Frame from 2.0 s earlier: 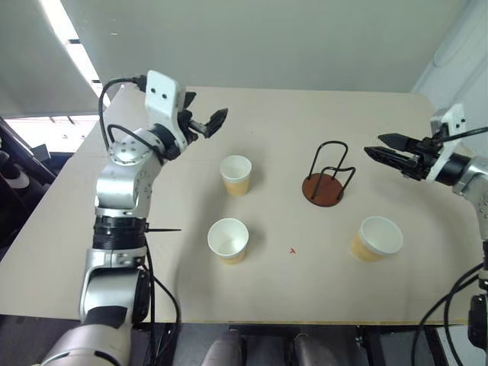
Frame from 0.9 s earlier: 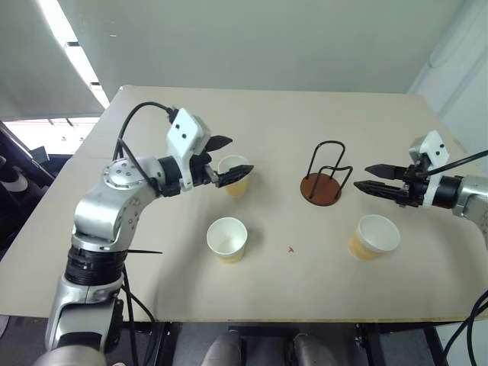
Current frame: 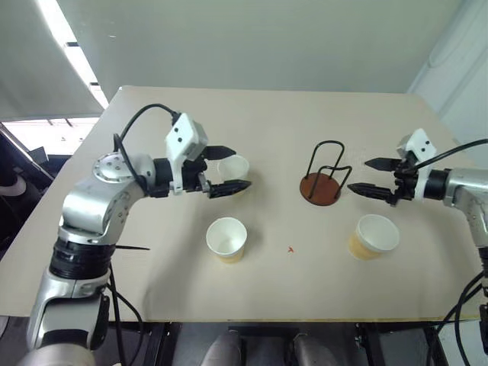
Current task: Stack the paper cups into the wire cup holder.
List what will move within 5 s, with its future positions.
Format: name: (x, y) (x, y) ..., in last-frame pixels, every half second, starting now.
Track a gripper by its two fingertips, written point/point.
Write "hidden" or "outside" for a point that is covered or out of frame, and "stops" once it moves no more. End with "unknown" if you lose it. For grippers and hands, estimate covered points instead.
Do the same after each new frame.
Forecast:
wire cup holder with wooden base: (324, 179) (324, 179) (324, 179) (316, 191) (293, 211) (289, 224) (288, 229) stops
left gripper: (236, 153)/(252, 183) (242, 156)/(254, 188) (240, 162)/(250, 195) (242, 174)/(245, 209) (249, 183)/(246, 221) (255, 191)/(250, 230) (251, 196)/(245, 238) (246, 203)/(238, 248) (233, 215)/(226, 260) (228, 223)/(221, 268) (225, 233)/(217, 276)
right gripper: (364, 162)/(346, 185) (353, 161)/(337, 182) (339, 169)/(334, 179) (333, 179)/(332, 186) (311, 202)/(311, 209) (303, 217)/(304, 222) (315, 204)/(313, 225) (330, 191)/(324, 223) (337, 189)/(332, 228) (338, 196)/(337, 237) (336, 200)/(341, 244)

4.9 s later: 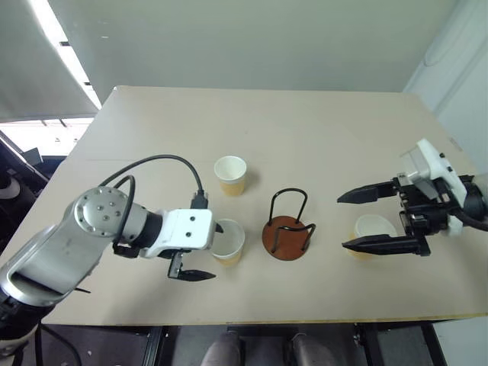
yellow paper cup: (227, 240) (224, 242) (221, 240) (217, 222) (229, 178) (266, 146) (298, 173) (296, 191) (300, 201) (291, 223) (291, 223)
left gripper: (224, 232)/(217, 276) (226, 240)/(219, 275) (223, 246)/(222, 262) (220, 230)/(224, 238) (230, 185)/(235, 196) (264, 153)/(269, 167) (295, 177)/(299, 191) (294, 194)/(297, 207) (298, 206)/(300, 218) (316, 191)/(294, 230) (284, 154)/(276, 198)
right gripper: (336, 201)/(342, 244) (336, 198)/(341, 242) (335, 193)/(338, 238) (337, 186)/(338, 231) (340, 188)/(343, 232) (338, 191)/(341, 235) (362, 156)/(358, 200) (374, 156)/(369, 199) (377, 158)/(371, 202) (375, 162)/(368, 205) (383, 206)/(377, 247)

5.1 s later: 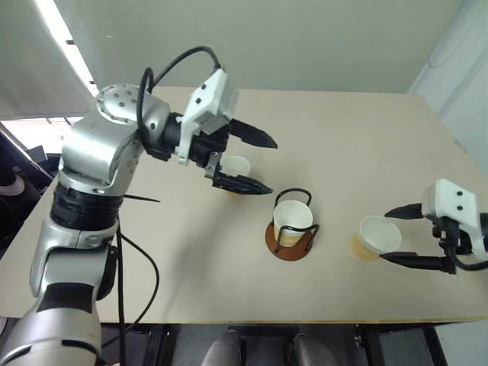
yellow paper cup: (374, 237) (374, 237) (374, 237) (376, 219) (359, 193) (325, 189) (314, 199) (307, 206) (300, 213) (297, 216) (297, 216)
left gripper: (278, 147)/(273, 191) (274, 150)/(270, 194) (262, 164)/(258, 207) (245, 169)/(243, 210) (230, 166)/(230, 205) (231, 162)/(230, 201) (234, 162)/(232, 201) (231, 157)/(231, 195) (227, 149)/(228, 185) (229, 151)/(230, 184) (234, 162)/(233, 189)
right gripper: (384, 215)/(379, 255) (376, 230)/(376, 270) (370, 237)/(371, 257) (378, 226)/(371, 235) (363, 202)/(355, 213) (330, 202)/(325, 212) (319, 211)/(317, 220) (316, 189)/(313, 209) (316, 148)/(312, 186) (320, 134)/(317, 179) (325, 137)/(322, 182)

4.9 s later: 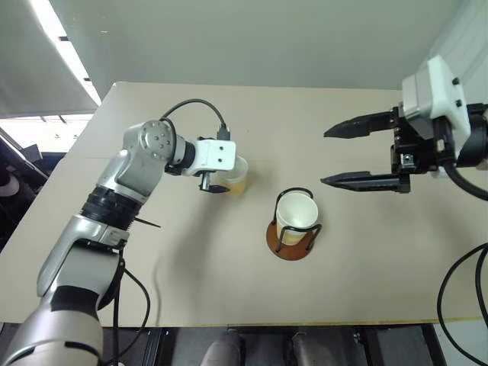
yellow paper cup: (295, 220) (295, 220) (295, 220) (295, 220) (295, 220) (295, 220) (295, 220) (294, 218) (293, 224) (290, 229) (290, 228)
yellow paper cup: (233, 175) (238, 169) (243, 164) (261, 153) (282, 153) (287, 169) (290, 183) (294, 189) (301, 198) (293, 200) (292, 213)
left gripper: (233, 161)/(231, 190) (239, 167)/(241, 186) (246, 172)/(251, 183) (262, 170)/(270, 178) (279, 173)/(288, 183) (284, 187)/(290, 197) (287, 199)/(292, 209) (290, 201)/(294, 211) (304, 193)/(285, 226) (305, 191)/(284, 230) (311, 205)/(284, 241)
right gripper: (323, 135)/(320, 180) (330, 146)/(329, 189) (337, 157)/(337, 198) (354, 170)/(356, 210) (361, 157)/(364, 200) (367, 151)/(371, 197) (373, 150)/(375, 197) (375, 151)/(375, 197) (378, 147)/(377, 194) (381, 142)/(379, 189) (382, 136)/(380, 183)

